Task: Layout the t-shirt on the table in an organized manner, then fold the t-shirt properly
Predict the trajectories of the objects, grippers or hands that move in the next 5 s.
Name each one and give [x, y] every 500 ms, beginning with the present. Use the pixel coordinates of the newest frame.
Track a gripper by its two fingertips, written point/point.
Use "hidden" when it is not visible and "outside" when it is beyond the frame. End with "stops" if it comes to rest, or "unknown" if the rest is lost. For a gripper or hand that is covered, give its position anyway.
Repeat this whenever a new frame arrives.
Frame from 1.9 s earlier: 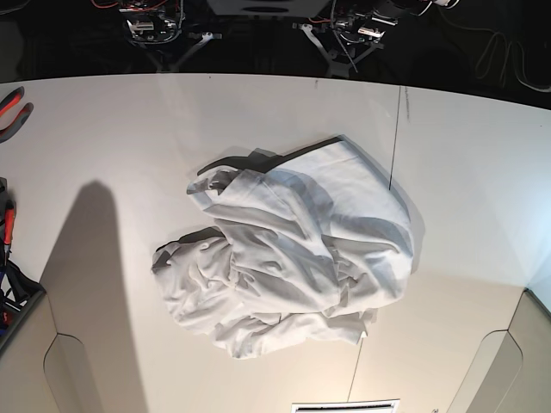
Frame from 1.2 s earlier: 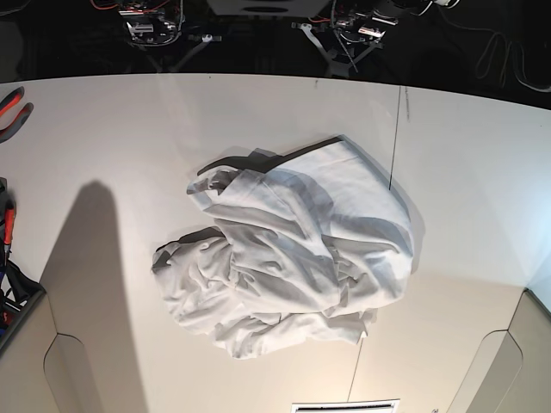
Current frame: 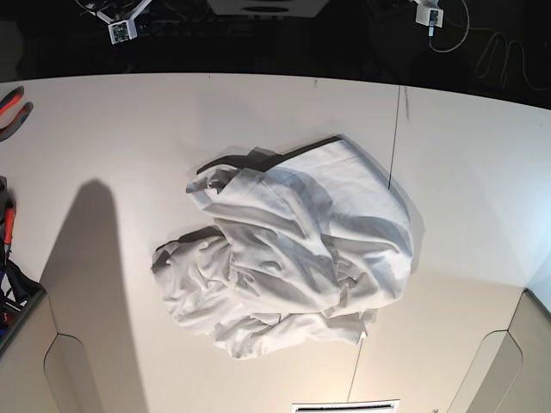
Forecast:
white t-shirt: [293, 252] [293, 252] [293, 252] [293, 252] [293, 252] [294, 254] [297, 262] [305, 268] [331, 268] [341, 261] [341, 257]
robot's left gripper: [385, 9]/[385, 9] [449, 66]/[448, 66] [432, 122]/[432, 122] [352, 173]/[338, 164] [294, 173]/[275, 153] [264, 196]/[246, 173] [270, 208]/[269, 207] [398, 317]/[395, 316] [509, 327]/[507, 326] outside [512, 266]/[510, 266]
robot's right gripper: [141, 27]/[141, 27] [121, 79]/[121, 79] [110, 147]/[110, 147] [136, 184]/[110, 187] [114, 193]/[86, 189] [118, 204]/[91, 200] [120, 204]/[93, 199] [127, 212]/[100, 208] [150, 254]/[121, 253] [152, 275]/[125, 272] [180, 295]/[180, 295]

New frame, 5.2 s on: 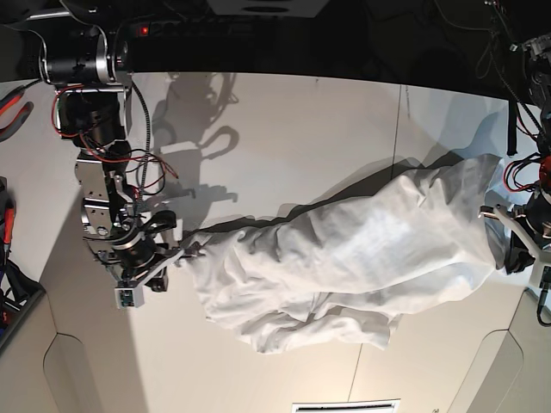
white t-shirt: [341, 257] [344, 257] [347, 257] [348, 256] [341, 251] [335, 246] [325, 241] [321, 236] [325, 229] stops
robot's left gripper: [514, 265]/[512, 265] [518, 267]/[517, 266] [518, 267]/[517, 266] [517, 268]/[515, 267] [517, 268]/[515, 267] [517, 263]/[515, 263] [508, 225]/[506, 225] [519, 236]/[495, 227] outside/[536, 185] [508, 188]/[500, 199] [503, 194]/[489, 202]
robot's right gripper: [162, 289]/[162, 289] [131, 280]/[115, 280] [201, 292]/[172, 290] [215, 285]/[189, 285] [239, 291]/[212, 291] [195, 279]/[194, 279] [140, 274]/[139, 274] [131, 275]/[130, 275] [132, 271]/[131, 271] stops

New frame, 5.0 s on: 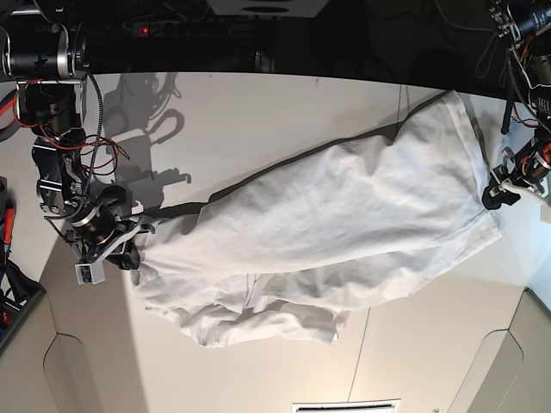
white t-shirt: [325, 229] [325, 230] [325, 230] [323, 231] [324, 232] [325, 232] [325, 233] [325, 233] [325, 233] [326, 237] [348, 277]
robot's left gripper: [503, 194]/[489, 202] [492, 197]/[479, 206] [500, 199]/[484, 204] [480, 207]/[457, 202] [482, 209]/[475, 208] [488, 217]/[481, 217] [485, 223]/[478, 221] [486, 223]/[475, 221] [485, 223]/[469, 220] [478, 232]/[475, 232] [500, 337]/[498, 337]
robot's right gripper: [133, 269]/[131, 269] [133, 269]/[131, 269] [133, 269]/[131, 269] [133, 267]/[131, 267] [133, 265]/[132, 265] [133, 264]/[132, 264] [133, 263]/[132, 263] [133, 263]/[132, 263] [133, 263]/[132, 263] [134, 261]/[133, 261] [150, 302]/[149, 302]

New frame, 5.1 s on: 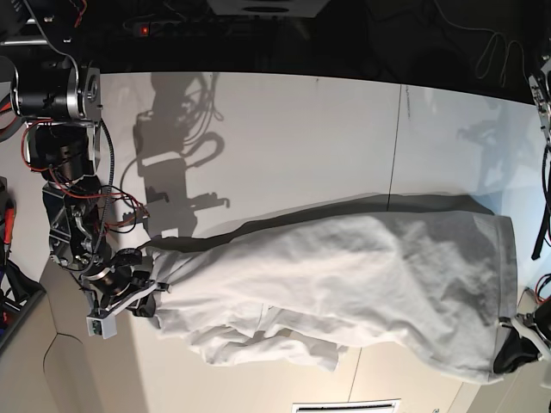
white t-shirt: [353, 286] [340, 344] [340, 313] [332, 272] [325, 253] [323, 247] [323, 246] [320, 243] [310, 234] [306, 224] [307, 216]
robot's left gripper: [502, 359]/[500, 359] outside [499, 356]/[497, 357] [539, 302]/[538, 303] [540, 233]/[538, 234] [540, 230]/[538, 230] [540, 230]/[538, 230] [540, 229]/[538, 229] [522, 215]/[520, 215] [482, 212]/[481, 212] [525, 201]/[524, 201]
robot's right gripper: [146, 314]/[145, 314] [130, 364]/[129, 363] [132, 331]/[130, 331] [131, 256]/[130, 256] [135, 220]/[134, 220] [149, 202]/[129, 205] [143, 257]/[120, 261] [150, 231]/[148, 231] [115, 219]/[114, 218] [117, 200]/[115, 199] [109, 200]/[107, 200]

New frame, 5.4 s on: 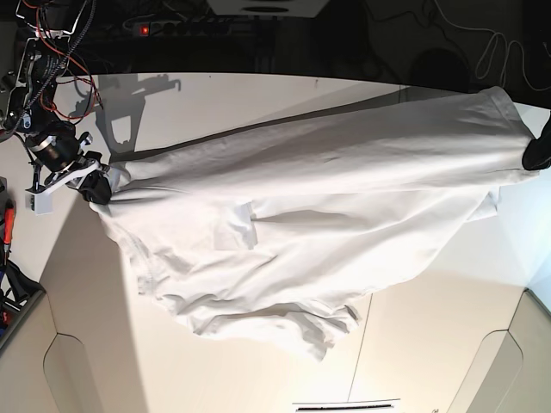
white t-shirt: [308, 209] [307, 204] [305, 200] [305, 201] [305, 201] [300, 201] [281, 208] stops
robot's left gripper: [532, 162]/[531, 162] [519, 146]/[517, 146] [516, 131]/[502, 126] [533, 166]/[519, 162] [442, 141]/[441, 141] [449, 127]/[448, 127] [457, 187]/[456, 187] [482, 248]/[469, 247] [444, 241]/[431, 239] [467, 246]/[454, 244] [478, 241]/[464, 243]
robot's right gripper: [98, 203]/[96, 202] [98, 204]/[97, 203] [98, 204]/[96, 204] [78, 255]/[67, 253] [151, 251]/[151, 251] [121, 212]/[121, 212] [123, 169]/[122, 169] [197, 240]/[197, 240] [287, 155]/[286, 155] [274, 137]/[274, 137] [262, 135]/[261, 136]

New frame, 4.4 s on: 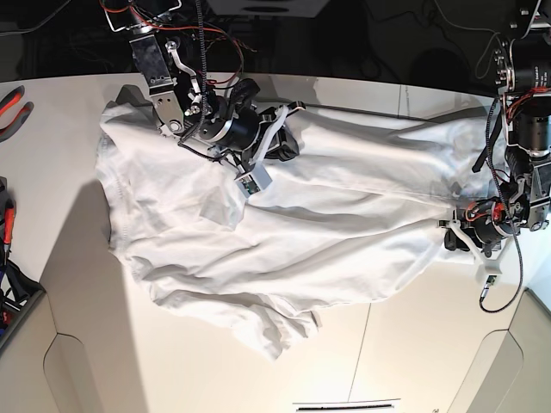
white t-shirt: [282, 209] [280, 208] [276, 207] [276, 208] [275, 211] [272, 220] [274, 220] [274, 215] [259, 206] stops
robot's left gripper: [462, 242]/[449, 241] [484, 248]/[470, 249] [466, 236]/[453, 237] [463, 221]/[449, 223] [462, 252]/[461, 253] [473, 287]/[472, 287] [493, 291]/[492, 291] [521, 292]/[505, 294] [498, 236]/[484, 236] [504, 236]/[491, 237] [489, 220]/[477, 221]
robot's right gripper: [276, 138]/[276, 138] [265, 136]/[265, 136] [257, 136]/[257, 136] [257, 136]/[256, 136] [257, 136]/[256, 136] [256, 135]/[256, 136] [256, 135]/[256, 135] [256, 134]/[256, 134] [259, 189]/[259, 189] [344, 172]/[343, 172] [322, 137]/[322, 137]

